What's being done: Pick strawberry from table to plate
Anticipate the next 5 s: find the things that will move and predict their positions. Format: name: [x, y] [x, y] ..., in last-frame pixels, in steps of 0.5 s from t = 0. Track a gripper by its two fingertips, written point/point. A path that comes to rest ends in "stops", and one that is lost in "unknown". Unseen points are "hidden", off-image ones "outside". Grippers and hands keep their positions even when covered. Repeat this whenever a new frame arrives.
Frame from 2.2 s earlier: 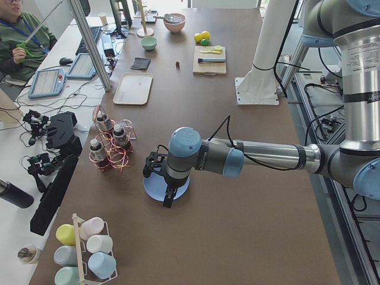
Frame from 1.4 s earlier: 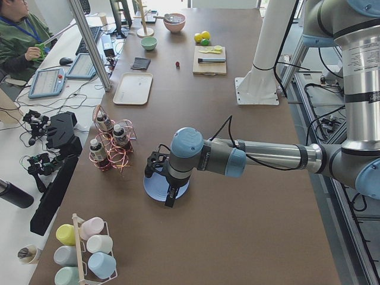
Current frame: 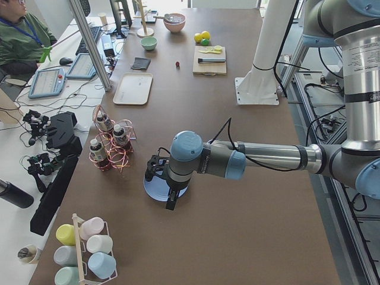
robot's left gripper: [170, 206]/[177, 184] [171, 206]/[177, 185] [170, 206]/[177, 184] [170, 205]/[177, 184] [168, 203]/[175, 182] [168, 195]/[175, 174] [166, 193]/[173, 172] [167, 201]/[175, 180] [167, 220]/[175, 199] [158, 216]/[166, 196] [158, 208]/[165, 190]

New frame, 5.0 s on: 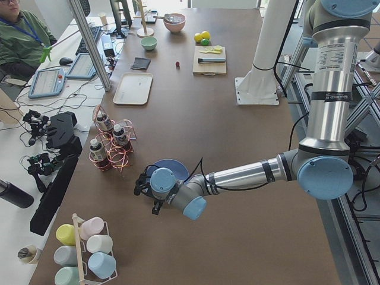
blue plate: [166, 180] [166, 180] [166, 180] [166, 180] [166, 178] [166, 168] [165, 142] [167, 119] [175, 105] [182, 91] [186, 85]
robot's left gripper: [158, 208]/[165, 190] [162, 209]/[168, 191] [163, 208]/[170, 191] [166, 206]/[169, 197] [166, 200]/[166, 198] [156, 187]/[156, 186] [153, 158]/[154, 158] [166, 136]/[166, 135] [176, 109]/[176, 108] [187, 98]/[187, 97] [191, 99]/[191, 98]
robot's right gripper: [182, 4]/[183, 0] [182, 4]/[183, 0] [182, 5]/[183, 0] [182, 4]/[183, 0] [182, 4]/[183, 0] [181, 5]/[181, 1] [179, 10]/[178, 6] [173, 19]/[173, 14] [171, 29]/[171, 24] [171, 41]/[172, 36] [174, 50]/[175, 45]

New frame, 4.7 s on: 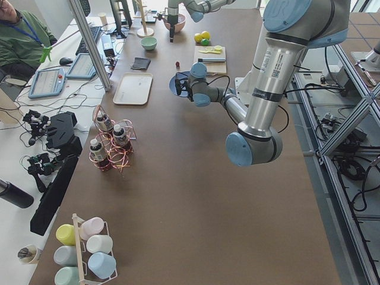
red strawberry: [178, 64] [178, 64] [178, 64] [178, 64] [178, 64] [178, 64] [178, 64] [179, 67] [181, 72] [183, 76] [184, 80]
robot's left gripper: [190, 99]/[190, 98] [191, 98]/[191, 98] [190, 98]/[190, 97] [188, 101]/[186, 91] [187, 102]/[185, 89] [186, 102]/[184, 90] [186, 103]/[184, 90] [178, 106]/[178, 93] [167, 122]/[171, 109] [163, 143]/[171, 130] [162, 154]/[169, 138]
robot's right gripper: [173, 46]/[174, 41] [175, 52]/[176, 47] [176, 55]/[177, 50] [177, 61]/[178, 55] [177, 67]/[177, 61] [177, 68]/[178, 62] [177, 67]/[178, 65] [174, 66]/[174, 64] [176, 71]/[177, 69] [183, 80]/[183, 77] [187, 84]/[186, 82]

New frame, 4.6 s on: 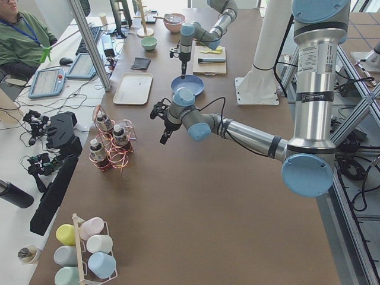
red strawberry: [183, 77] [185, 81] [186, 84] stops
robot's left gripper: [163, 146]/[170, 132] [162, 156]/[169, 140] [159, 161]/[167, 146] [159, 162]/[167, 146] [160, 163]/[167, 147] [157, 171]/[165, 154] [155, 186]/[164, 167] [158, 204]/[169, 184] [165, 211]/[174, 190] [167, 214]/[176, 192] [170, 217]/[178, 195]
robot's right gripper: [184, 81]/[184, 79] [187, 85]/[187, 82] [188, 88]/[187, 86] [188, 89]/[188, 87] [186, 85]/[186, 78] [181, 68]/[182, 62] [173, 45]/[173, 40] [176, 23]/[174, 18] [185, 10]/[183, 5] [190, 5]/[188, 1] [190, 5]/[189, 1]

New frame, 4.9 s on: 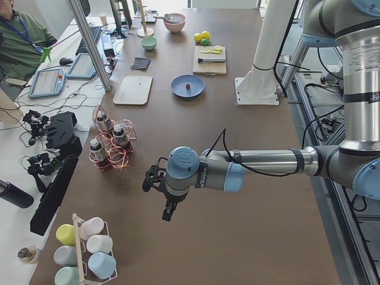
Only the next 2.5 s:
robot's left gripper: [168, 215]/[177, 194] [172, 219]/[180, 197] [175, 221]/[182, 199] [173, 216]/[181, 194] stops

